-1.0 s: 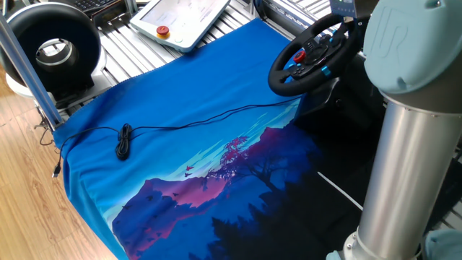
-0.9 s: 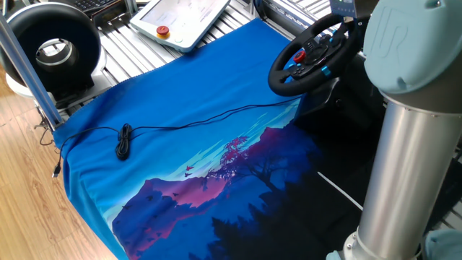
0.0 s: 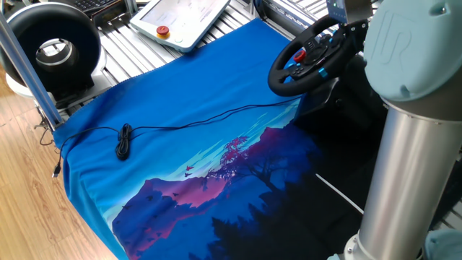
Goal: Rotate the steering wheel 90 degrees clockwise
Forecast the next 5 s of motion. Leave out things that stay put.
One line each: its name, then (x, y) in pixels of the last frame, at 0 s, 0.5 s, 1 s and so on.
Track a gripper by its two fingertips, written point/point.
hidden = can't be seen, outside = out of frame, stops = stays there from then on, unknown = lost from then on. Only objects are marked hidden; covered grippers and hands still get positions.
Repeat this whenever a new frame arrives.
robot gripper: (343, 48)/(362, 54) (342, 47)/(361, 53) (341, 46)/(359, 53) (341, 44)/(356, 50) (346, 42)/(354, 46) (345, 46)/(351, 49) (342, 53)/(348, 55) (337, 58)/(344, 61) (330, 65)/(337, 66) (323, 69)/(330, 71) (317, 73)/(324, 74)

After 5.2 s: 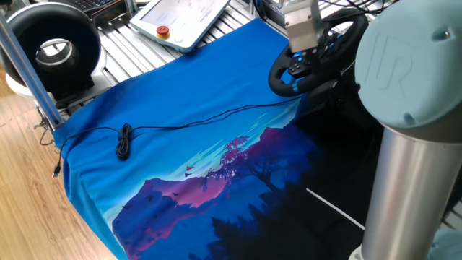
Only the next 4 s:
robot gripper: (314, 74)/(321, 76) (320, 59)/(329, 60) (319, 48)/(325, 47) (312, 35)/(317, 35) (303, 19)/(307, 20) (303, 14)/(307, 16) (310, 17)/(314, 19) stops

